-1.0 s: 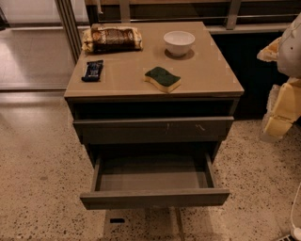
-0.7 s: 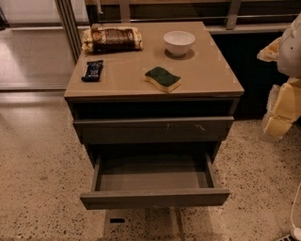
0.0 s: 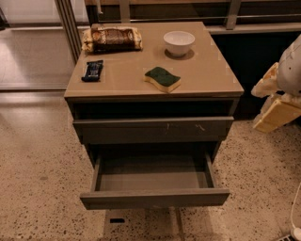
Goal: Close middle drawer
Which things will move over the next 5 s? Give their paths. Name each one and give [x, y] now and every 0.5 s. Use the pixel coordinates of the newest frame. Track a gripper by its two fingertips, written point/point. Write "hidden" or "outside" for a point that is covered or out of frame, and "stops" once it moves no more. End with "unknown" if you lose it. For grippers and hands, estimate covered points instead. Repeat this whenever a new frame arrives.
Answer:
robot gripper: [253, 93]/[254, 126] [249, 122]/[250, 133] [250, 129]/[251, 136] [230, 156]/[231, 162] [218, 172]/[219, 178] [210, 183]/[211, 189] [200, 192]/[200, 197] [192, 196]/[192, 201] [186, 201]/[187, 206] [185, 199]/[186, 204] [184, 197]/[185, 201]

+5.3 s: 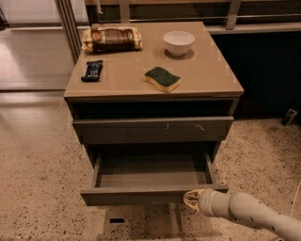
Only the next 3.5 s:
gray middle drawer: [154, 178] [154, 174] [153, 168] [153, 162] [153, 159] stops
robot gripper: [184, 196]/[184, 200] [184, 189]/[184, 192] [183, 178]/[183, 182] [182, 170]/[182, 173] [180, 166]/[180, 169] [179, 164]/[179, 168] [180, 170]/[180, 174] [181, 177]/[181, 180]

